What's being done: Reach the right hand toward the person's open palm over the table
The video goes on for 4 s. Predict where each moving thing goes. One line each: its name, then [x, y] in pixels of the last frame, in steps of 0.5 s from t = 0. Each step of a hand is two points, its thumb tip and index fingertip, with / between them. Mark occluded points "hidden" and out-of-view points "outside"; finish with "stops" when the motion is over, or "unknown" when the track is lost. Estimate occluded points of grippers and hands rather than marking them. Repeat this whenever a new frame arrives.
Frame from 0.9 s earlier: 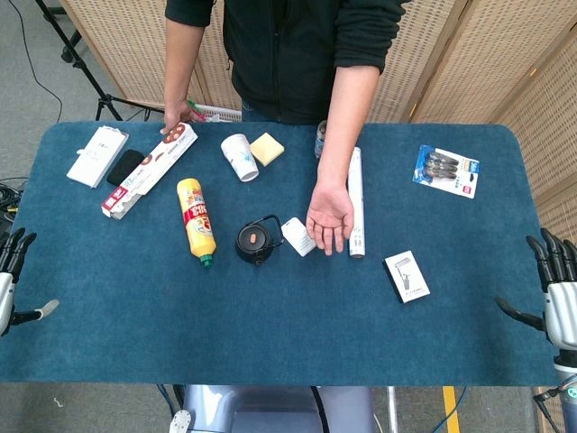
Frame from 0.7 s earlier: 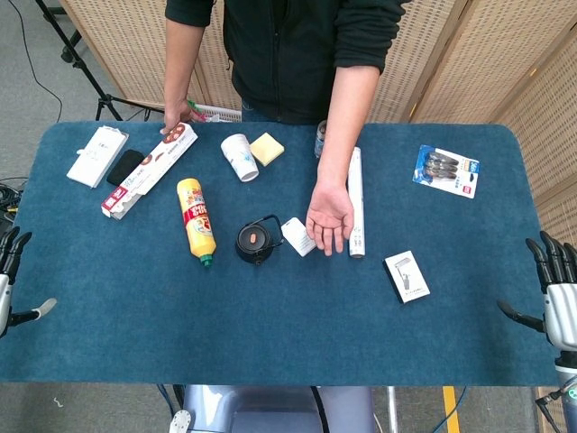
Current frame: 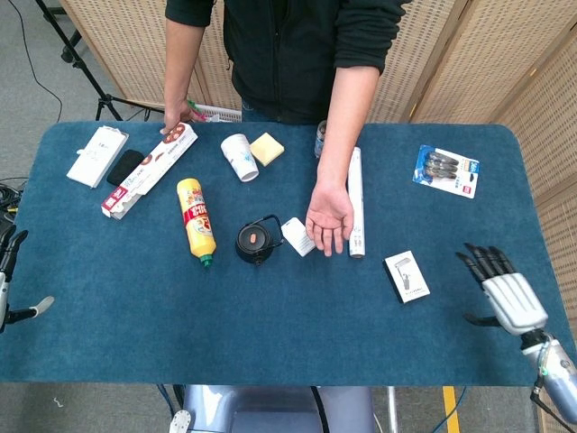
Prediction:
small white and black box: [407, 277] [407, 277] [407, 277] [409, 276] [413, 274] [406, 252] [371, 228] [340, 223] [327, 226]
left robot hand: [53, 298]/[27, 232] [56, 297]/[32, 231] [56, 296]/[32, 230] [56, 296]/[32, 230] [55, 296]/[31, 230] [53, 295]/[27, 229] [50, 294]/[23, 228] [45, 293]/[16, 226] [43, 293]/[14, 226]
right robot hand: [464, 316]/[456, 253] [426, 308]/[395, 257] [407, 303]/[379, 257] [405, 302]/[381, 258] [407, 301]/[391, 256] [399, 284]/[383, 238] [368, 262]/[349, 217] [332, 253]/[314, 209] [324, 258]/[294, 199]

